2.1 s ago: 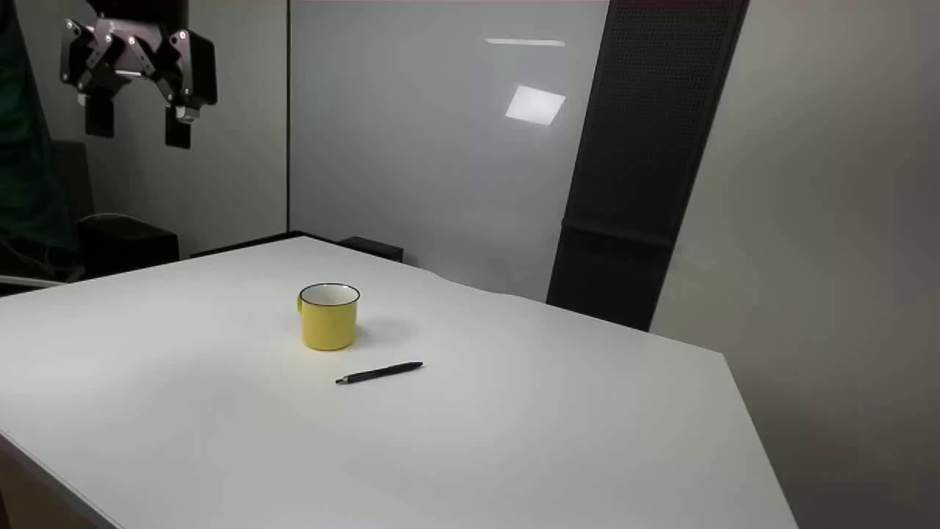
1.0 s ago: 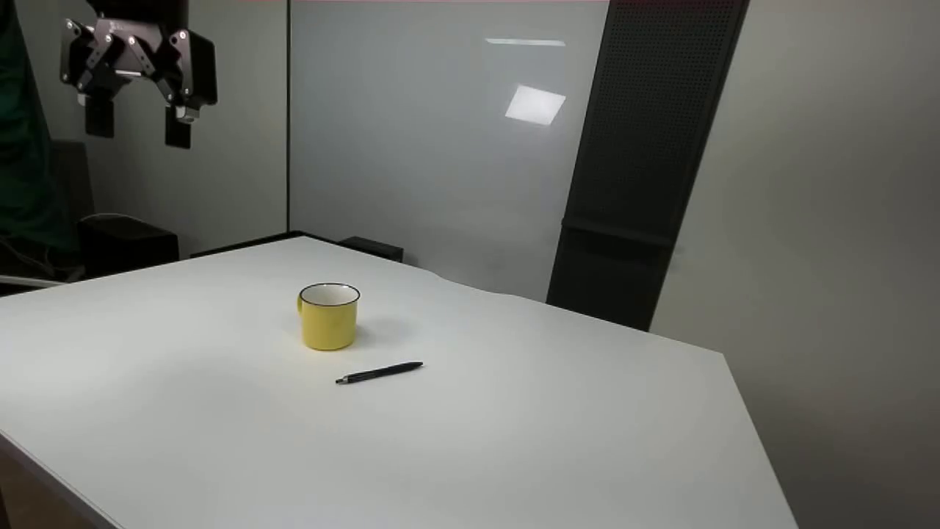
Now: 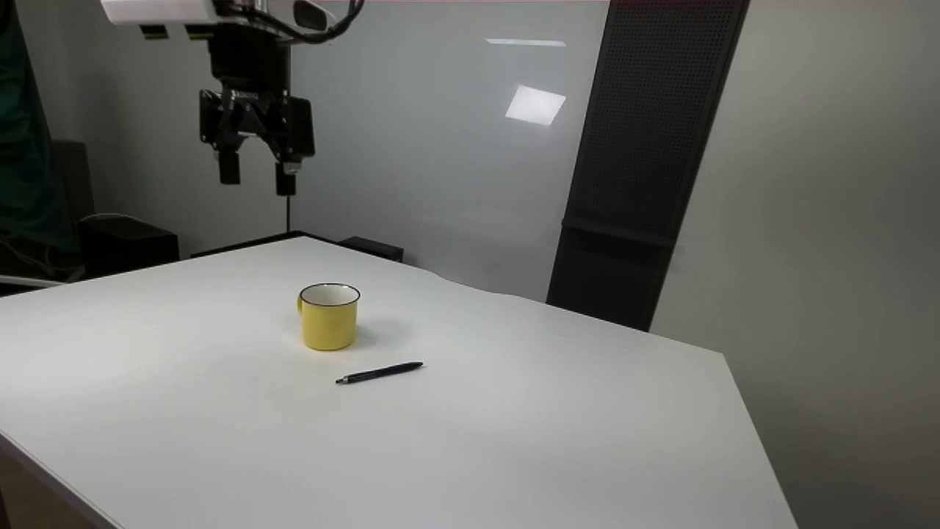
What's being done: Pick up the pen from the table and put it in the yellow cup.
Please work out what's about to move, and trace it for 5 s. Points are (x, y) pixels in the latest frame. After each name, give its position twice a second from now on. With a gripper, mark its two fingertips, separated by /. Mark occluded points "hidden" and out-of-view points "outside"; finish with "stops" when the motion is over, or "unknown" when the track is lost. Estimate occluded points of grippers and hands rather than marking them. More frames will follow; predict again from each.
gripper: (287, 194)/(236, 184) (368, 242)/(327, 231) (377, 237)/(341, 222) (415, 286)/(393, 264) (422, 326)/(407, 305) (405, 342)/(392, 318) (394, 371)/(381, 344) (389, 381)/(379, 355) (390, 376)/(386, 365) stops

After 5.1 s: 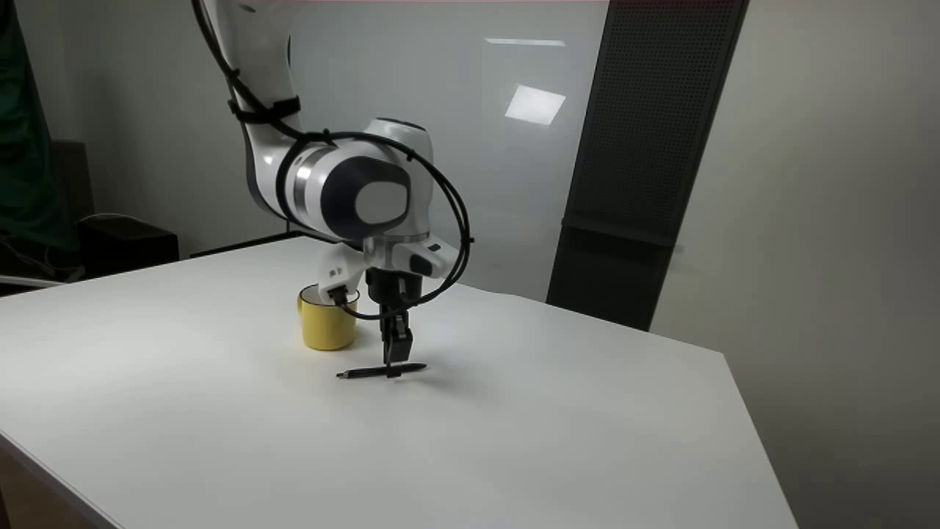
black pen: (382, 372) (382, 372) (382, 372) (384, 376) (371, 367) (350, 343) (328, 304) (306, 266) (273, 246) (273, 236) (287, 227)
gripper: (394, 375)/(391, 363) (397, 383)/(389, 354) (398, 391)/(389, 360) (399, 387)/(395, 373) (396, 380)/(395, 375) (359, 337)/(356, 334) (327, 267)/(323, 265) (312, 253)/(307, 252) (287, 259)/(282, 257) (284, 250)/(280, 248) (296, 239)/(291, 237)

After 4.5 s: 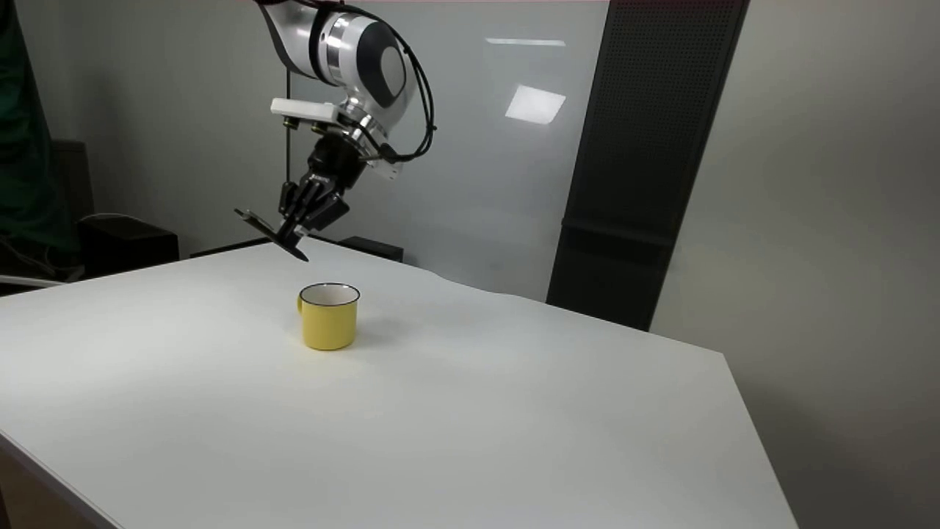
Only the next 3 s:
black pen: (273, 235) (288, 227) (303, 231) (310, 244) (311, 256) (310, 266) (311, 267)
gripper: (285, 249)/(280, 247) (297, 239)/(292, 237) (312, 245)/(309, 243) (317, 259)/(315, 256) (320, 271)/(317, 268) (315, 281)/(312, 278) (317, 282)/(313, 277)

